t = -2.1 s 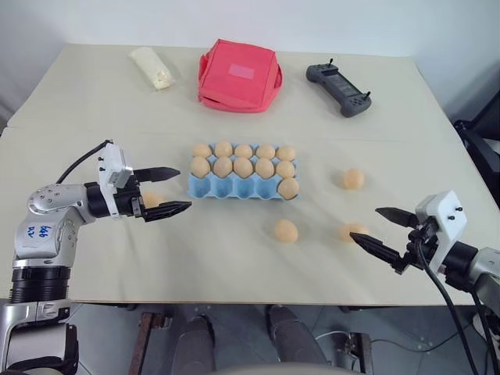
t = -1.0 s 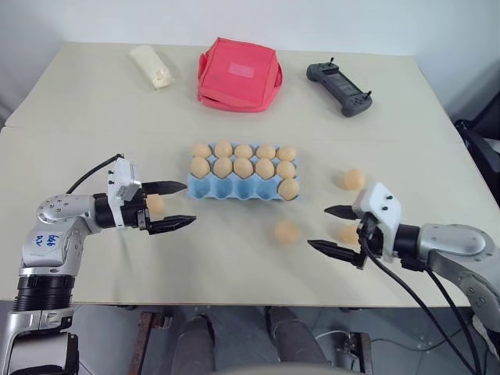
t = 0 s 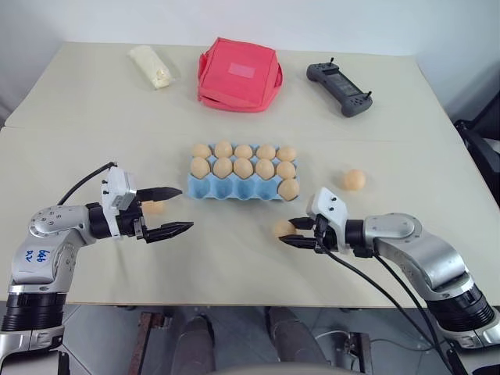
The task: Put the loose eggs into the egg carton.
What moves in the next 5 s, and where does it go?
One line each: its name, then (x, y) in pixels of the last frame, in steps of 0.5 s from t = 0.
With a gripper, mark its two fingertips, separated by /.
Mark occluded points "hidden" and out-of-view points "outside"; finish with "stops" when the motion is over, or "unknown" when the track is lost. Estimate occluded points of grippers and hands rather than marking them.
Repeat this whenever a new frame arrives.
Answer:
brown egg: (284, 230) (276, 200) (266, 175) (266, 186) (266, 190) (266, 190) (266, 190) (266, 190) (263, 189) stops
brown egg: hidden hidden (351, 234) (353, 235) (356, 237) (355, 235) (355, 234) (349, 224) (308, 181) (248, 178) (239, 186)
left gripper: (183, 191)/(194, 223) (182, 188)/(195, 219) (181, 184)/(195, 214) (182, 181)/(196, 213) (182, 180)/(196, 211) (183, 180)/(196, 211) (183, 178)/(197, 209) (180, 182)/(195, 213) (177, 183)/(192, 213) (173, 183)/(189, 213) (171, 183)/(188, 213)
right gripper: (288, 220)/(278, 237) (281, 192)/(269, 208) (275, 165)/(260, 182) (289, 156)/(272, 183) (347, 185)/(328, 213) (382, 212)/(363, 239) (365, 214)/(347, 240) (348, 213)/(335, 230) (311, 169)/(295, 187) (249, 164)/(235, 183) (252, 159)/(234, 187)

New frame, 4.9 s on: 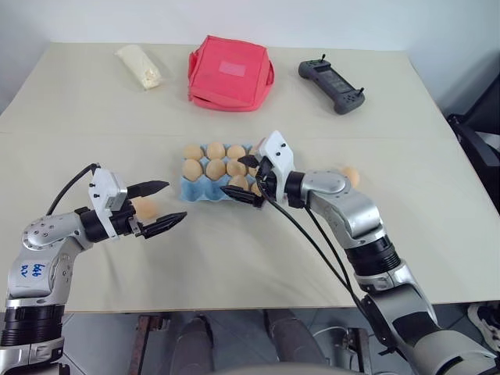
brown egg: (348, 177) hidden (351, 179) (348, 178) (348, 175) (284, 170) (220, 166) (204, 176) (207, 191) stops
left gripper: (170, 184)/(187, 213) (176, 180)/(193, 211) (173, 182)/(190, 212) (169, 184)/(186, 214) (164, 186)/(183, 216) (157, 184)/(178, 213) (151, 182)/(173, 210) (144, 183)/(168, 210) (127, 170)/(156, 196) (95, 174)/(137, 186) (103, 200)/(146, 205)
right gripper: (237, 159)/(220, 187) (309, 155)/(290, 184) (343, 159)/(321, 183) (348, 159)/(325, 177) (348, 165)/(327, 177) (285, 159)/(266, 175) (222, 152)/(205, 173) (208, 157)/(191, 178) (220, 134)/(202, 169) (284, 168)/(282, 205) (280, 173)/(280, 206)

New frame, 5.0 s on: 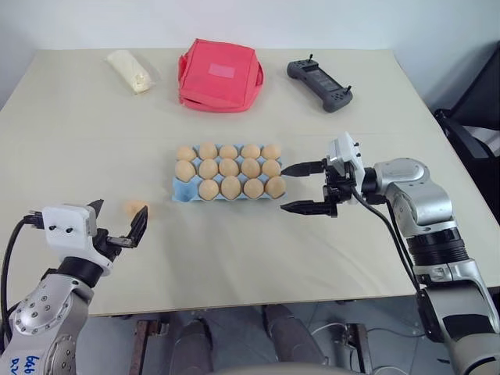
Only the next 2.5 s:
brown egg: (137, 210) (135, 212) (146, 200) (169, 177) (180, 181) (185, 183)
left gripper: (103, 200)/(146, 205) (115, 204)/(153, 206) (132, 193)/(166, 196) (161, 167)/(191, 177) (175, 164)/(203, 178) (177, 156)/(204, 176)
right gripper: (280, 173)/(280, 206) (283, 173)/(282, 207) (286, 171)/(283, 205) (293, 170)/(286, 204) (304, 170)/(293, 203) (310, 170)/(297, 202)

